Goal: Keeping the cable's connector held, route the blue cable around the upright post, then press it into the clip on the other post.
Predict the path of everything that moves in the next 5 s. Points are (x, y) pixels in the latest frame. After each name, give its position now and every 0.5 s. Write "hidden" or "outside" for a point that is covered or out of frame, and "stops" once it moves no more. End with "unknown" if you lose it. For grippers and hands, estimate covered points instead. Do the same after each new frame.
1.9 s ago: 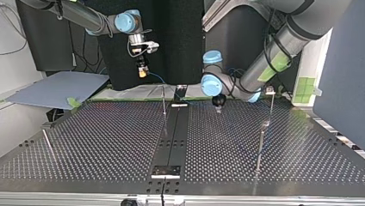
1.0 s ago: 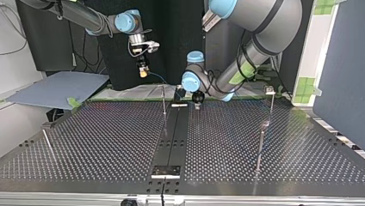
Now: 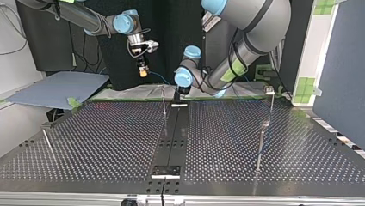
blue cable: (217, 102) (217, 100) (218, 98) (218, 97) (218, 97) (218, 97) (217, 97) (215, 98) (213, 98) (210, 97) (207, 96)
robot's left gripper: (182, 94) (175, 90) (167, 84) (168, 84) (169, 86) (170, 87) (171, 89) (173, 94) (177, 95) stops
robot's right gripper: (145, 72) (146, 71) (147, 72) (147, 72) (147, 72) (146, 72) (146, 74) (145, 79) (142, 82) (140, 84) (137, 86)

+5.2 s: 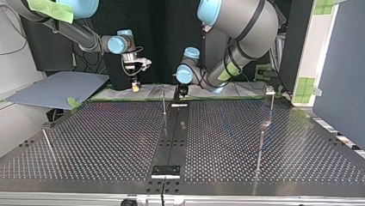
blue cable: (205, 96) (202, 95) (198, 95) (195, 94) (193, 95) (191, 95) (190, 93) (189, 90) (188, 86) (187, 81) (186, 83)
robot's left gripper: (180, 96) (180, 102) (180, 104) (182, 104) (187, 108) (186, 109) (179, 102) (176, 97) (176, 91) (175, 82) (169, 85)
robot's right gripper: (136, 87) (131, 90) (125, 92) (121, 95) (115, 100) stops

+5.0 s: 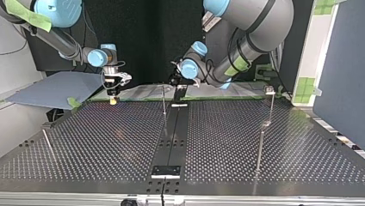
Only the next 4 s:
robot's left gripper: (169, 85) (167, 84) (170, 86) (176, 88) (188, 80) (196, 71) (200, 65) stops

